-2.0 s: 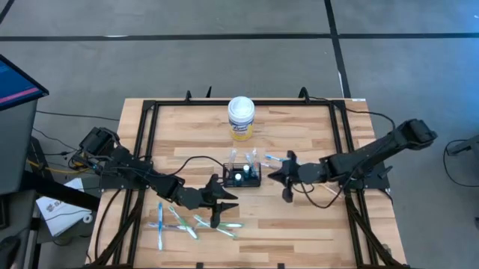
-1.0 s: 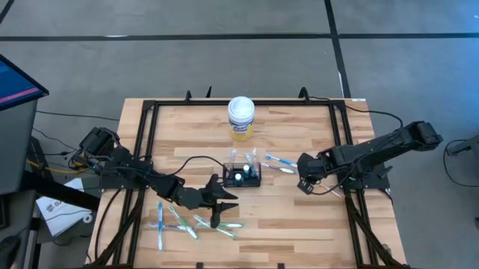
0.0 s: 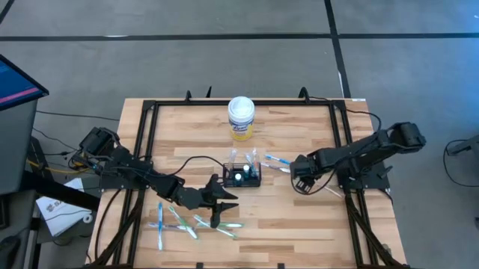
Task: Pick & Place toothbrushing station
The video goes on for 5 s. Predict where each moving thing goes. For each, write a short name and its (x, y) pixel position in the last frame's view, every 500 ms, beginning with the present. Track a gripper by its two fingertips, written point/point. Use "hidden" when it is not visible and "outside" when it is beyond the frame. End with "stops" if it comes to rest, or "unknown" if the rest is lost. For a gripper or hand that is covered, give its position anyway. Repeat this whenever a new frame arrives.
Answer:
pink toothbrush: (324, 186) (324, 184) (317, 182) (296, 176) (272, 172) (270, 171) (268, 170) (267, 170) (267, 170) (267, 170) (262, 171)
robot's left gripper: (238, 199)/(238, 204) (238, 199)/(238, 204) (238, 199)/(238, 204) (238, 198)/(239, 204) (238, 198)/(239, 203) (238, 198)/(239, 203) (243, 185)/(244, 191) (251, 175)/(251, 181) (259, 177)/(259, 183) (261, 173)/(262, 179) (265, 173)/(265, 178)
robot's right gripper: (307, 179)/(311, 172) (308, 177)/(309, 175) (302, 176)/(303, 175) (286, 177)/(286, 177) (270, 175)/(270, 175) (265, 170)/(265, 170) (265, 167)/(265, 167) (265, 168)/(265, 167) (266, 167)/(266, 167) (266, 168)/(266, 167) (260, 171)/(260, 170)

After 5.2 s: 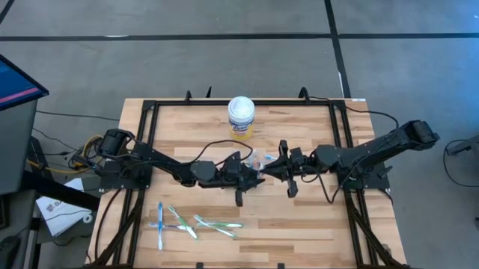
pink toothbrush: (260, 172) (259, 174) (259, 176) (249, 173) (235, 167) (227, 164) (229, 167) (230, 170) stops
robot's left gripper: (265, 174)/(265, 180) (265, 177)/(265, 177) (262, 177)/(262, 178) (254, 174)/(254, 175) (228, 165)/(228, 166) (231, 164)/(232, 165) (232, 165)/(232, 166) (234, 170)/(234, 171) (234, 170)/(235, 173) (234, 168)/(236, 173) (225, 182)/(226, 189)
robot's right gripper: (260, 169)/(260, 169) (260, 172)/(260, 168) (265, 172)/(264, 167) (271, 175)/(270, 169) stops

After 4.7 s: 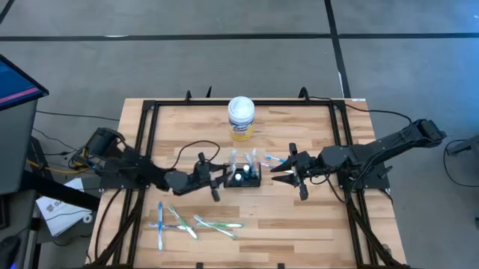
green toothbrush: (215, 226) (215, 226) (215, 226) (215, 226) (214, 226) (213, 226) (213, 227) (213, 223) (219, 214) (230, 203) (241, 196)
robot's left gripper: (230, 166)/(233, 172) (221, 199)/(220, 205) (207, 216)/(206, 222) (203, 217)/(202, 223) (200, 214)/(199, 220) (198, 217)/(198, 223) (196, 221)/(195, 227) (194, 223)/(194, 224) (199, 219)/(198, 220) (209, 212)/(209, 212) (223, 204)/(223, 204)
robot's right gripper: (272, 178)/(271, 172) (272, 178)/(271, 172) (272, 178)/(271, 172) (272, 178)/(271, 172) (272, 178)/(270, 172) (267, 181)/(266, 175) (266, 181)/(265, 175) (266, 181)/(265, 175) (266, 181)/(265, 175) (268, 185)/(266, 179) (261, 195)/(260, 188)

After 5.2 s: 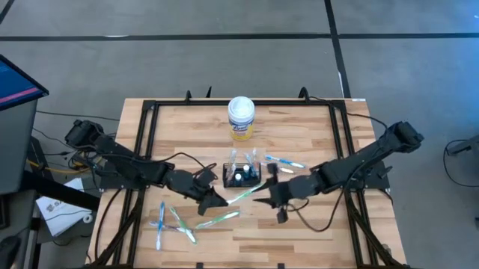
green toothbrush: (245, 194) (251, 193) (253, 195) (253, 195) (253, 196) (254, 197) (254, 199) (254, 205) (257, 205) (260, 194) (261, 183)
robot's left gripper: (228, 204)/(228, 204) (231, 205)/(231, 205) (231, 205)/(231, 206) (231, 205)/(231, 206) (230, 206)/(230, 206) (231, 205)/(231, 206) (231, 204)/(231, 206) (230, 206)/(230, 209) (220, 200)/(220, 203) stops
robot's right gripper: (254, 200)/(253, 193) (245, 204)/(244, 197) (242, 201)/(240, 195) (242, 202)/(241, 195) (238, 201)/(237, 197) (239, 199)/(239, 199) (239, 202)/(239, 201) (242, 205)/(242, 205) (251, 209)/(251, 209) (255, 196)/(255, 196) (254, 181)/(254, 181)

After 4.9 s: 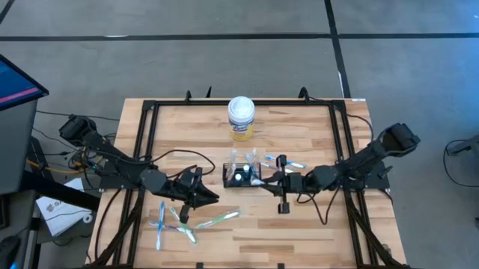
green toothbrush: (263, 185) (253, 175) (247, 169) (247, 168) (246, 167) (243, 168) (241, 168) (242, 169) (243, 170) (247, 171) (253, 171)
robot's right gripper: (256, 184)/(256, 183) (245, 173)/(245, 173) (243, 171)/(243, 170) (246, 165)/(246, 165) (244, 168)/(244, 168) (241, 164)/(240, 164) (237, 169)/(237, 168) (237, 170)/(236, 168) (238, 171)/(238, 169) (239, 173)/(238, 171) (247, 172)/(247, 169)

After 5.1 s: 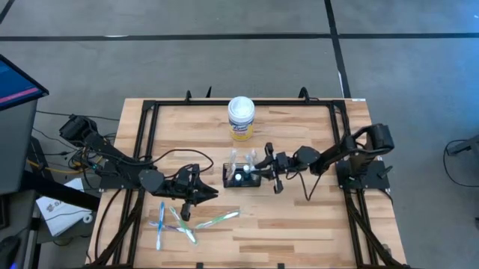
robot's right gripper: (250, 171)/(249, 168) (252, 175)/(251, 169) (258, 174)/(257, 167) (274, 171)/(274, 166) (281, 165)/(282, 161) (286, 157)/(287, 154) (282, 155)/(284, 152) (285, 159)/(286, 156) (278, 157)/(280, 154) (274, 161)/(276, 158) (275, 161)/(276, 158)

